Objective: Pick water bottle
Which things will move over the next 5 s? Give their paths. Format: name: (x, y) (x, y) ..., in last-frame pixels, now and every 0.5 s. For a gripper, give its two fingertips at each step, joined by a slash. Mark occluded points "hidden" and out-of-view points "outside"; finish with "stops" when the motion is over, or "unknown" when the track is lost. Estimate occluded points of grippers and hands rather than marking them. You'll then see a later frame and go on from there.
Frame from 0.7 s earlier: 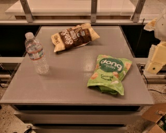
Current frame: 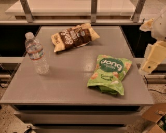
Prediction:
robot gripper: (140, 28)/(140, 73) (127, 27)/(127, 67) (113, 26)/(114, 61) (101, 25)/(101, 57) (89, 27)/(88, 58) (87, 28)/(86, 59) (81, 31)/(80, 63) (74, 33)/(75, 65) (68, 36)/(70, 67) (62, 39)/(64, 68) (56, 44)/(58, 63)

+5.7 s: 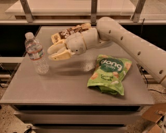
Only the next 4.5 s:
clear plastic water bottle: (37, 54) (37, 54) (37, 54) (37, 54) (37, 54) (36, 55) (37, 52) (41, 47) (44, 43) (45, 40)
robot gripper: (48, 51)/(49, 58) (47, 49)/(50, 62) (47, 44)/(53, 68) (44, 40)/(54, 72) (37, 40)/(48, 73) (33, 45)/(37, 69) (33, 47)/(33, 61) (37, 42)/(37, 56) (39, 38)/(39, 52) (40, 35)/(40, 49)

